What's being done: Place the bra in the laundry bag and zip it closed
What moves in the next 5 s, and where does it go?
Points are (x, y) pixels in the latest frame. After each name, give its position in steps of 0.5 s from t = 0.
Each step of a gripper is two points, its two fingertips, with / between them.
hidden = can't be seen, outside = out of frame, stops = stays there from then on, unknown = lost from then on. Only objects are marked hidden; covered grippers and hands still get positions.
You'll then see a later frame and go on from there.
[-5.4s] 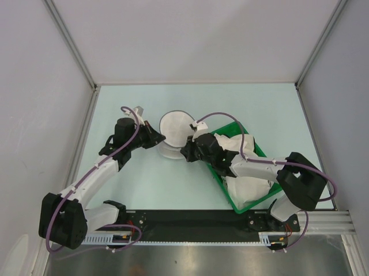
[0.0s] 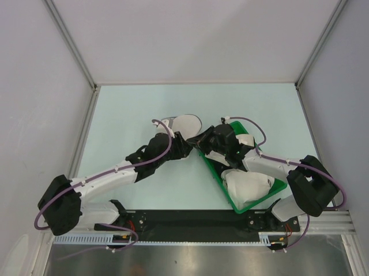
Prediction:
white mesh laundry bag: (182, 131) (181, 134) (180, 137) (180, 140) (180, 142) (181, 144) (182, 145) (179, 144) (173, 141) (176, 132) (177, 133)
robot's left gripper: (184, 147)/(191, 146) (184, 145)/(188, 144) (183, 144)/(183, 144) (165, 143)/(165, 143) (171, 147)/(171, 147) (182, 154)/(182, 154) (185, 156)/(185, 156) (186, 157)/(186, 157) (172, 152)/(172, 152) (160, 159)/(160, 159) (155, 141)/(169, 136)
robot's right gripper: (187, 141)/(187, 141) (188, 140)/(188, 140) (188, 141)/(188, 141) (192, 127)/(192, 127) (190, 139)/(199, 142) (187, 149)/(192, 156) (188, 147)/(191, 153) (187, 152)/(188, 154) (180, 146)/(180, 146) (192, 127)/(192, 127) (185, 133)/(185, 133)

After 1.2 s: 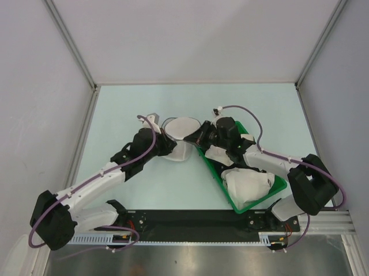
white mesh laundry bag: (180, 139) (180, 141) (180, 143) (182, 144) (183, 146) (177, 143) (172, 139) (178, 129) (175, 136) (174, 139) (175, 139)
robot's left gripper: (175, 143)/(175, 143) (166, 146)/(166, 146) (175, 148)/(175, 148) (184, 156)/(184, 156) (185, 156)/(185, 156) (183, 157)/(183, 157) (169, 151)/(169, 151) (160, 159)/(165, 157) (153, 140)/(166, 134) (162, 138)/(162, 138) (164, 144)/(164, 144)
robot's right gripper: (186, 138)/(186, 138) (194, 130)/(195, 130) (185, 151)/(193, 157) (188, 146)/(191, 151) (187, 148)/(191, 154) (185, 151)/(185, 151) (178, 141)/(178, 141) (187, 129)/(187, 129) (183, 137)/(183, 137) (178, 141)/(178, 141) (173, 147)/(175, 146)

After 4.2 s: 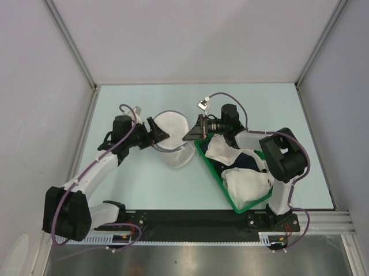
robot's left gripper: (157, 141)/(168, 136) (159, 142)/(159, 142) (167, 142)/(167, 142) (171, 134)/(171, 134) (172, 135)/(172, 135) (172, 135)/(172, 135) (168, 134)/(168, 134) (160, 137)/(170, 135) (150, 142)/(167, 140) (168, 158)/(180, 151) (175, 152)/(175, 152)
robot's right gripper: (183, 139)/(183, 139) (172, 143)/(172, 143) (177, 147)/(183, 146) (192, 159)/(196, 156) (187, 151)/(189, 148) (182, 152)/(183, 150) (185, 149)/(185, 149) (185, 154)/(185, 154) (186, 158)/(186, 158) (188, 157)/(188, 157) (192, 157)/(192, 157)

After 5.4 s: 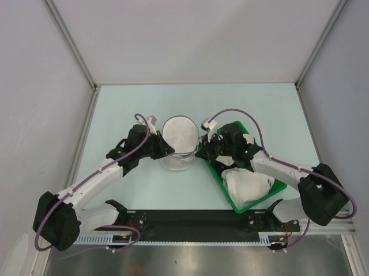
robot's left gripper: (173, 150)/(173, 150) (165, 141)/(170, 142) (189, 157)/(192, 159) (190, 156)/(195, 159) (193, 155)/(196, 156) (193, 152)/(193, 152) (188, 152)/(188, 152) (183, 152)/(186, 153) (178, 150)/(182, 151) (190, 157)/(190, 157) (191, 157)/(191, 157)

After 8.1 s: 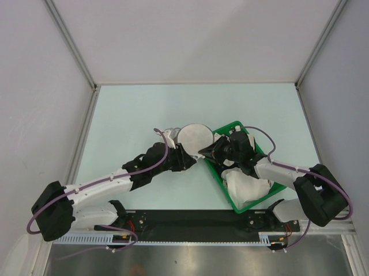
robot's left gripper: (190, 161)/(195, 160) (194, 162)/(198, 161) (196, 161)/(200, 160) (193, 160)/(193, 160) (165, 152)/(165, 152) (175, 156)/(182, 158) (185, 145)/(193, 149) (186, 150)/(193, 154) (187, 151)/(188, 151) stops
robot's right gripper: (199, 152)/(200, 153) (198, 152)/(198, 153) (197, 152)/(198, 153) (197, 152)/(197, 153) (197, 142)/(198, 142) (194, 141)/(194, 141) (194, 143)/(194, 143) stops

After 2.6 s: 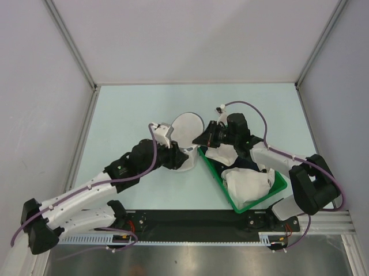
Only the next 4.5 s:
white mesh laundry bag: (185, 142) (184, 142) (184, 143) (183, 143) (183, 144) (182, 144) (182, 144) (183, 145) (184, 149) (186, 152)
robot's left gripper: (180, 153)/(187, 155) (184, 147)/(193, 152) (186, 149)/(192, 153) (187, 151)/(187, 151) (185, 151)/(187, 152) (185, 152)/(188, 154) (184, 154)/(186, 156) (183, 154)/(183, 154) (180, 155)/(180, 155) (188, 160)/(188, 160)
robot's right gripper: (194, 141)/(194, 141) (194, 143)/(194, 143) (194, 143)/(194, 143) (194, 143)/(194, 143) (193, 144)/(194, 144) (193, 144)/(193, 144) (193, 144)/(193, 144) (193, 144)/(193, 144) (189, 144)/(196, 145) (197, 158)/(201, 163)

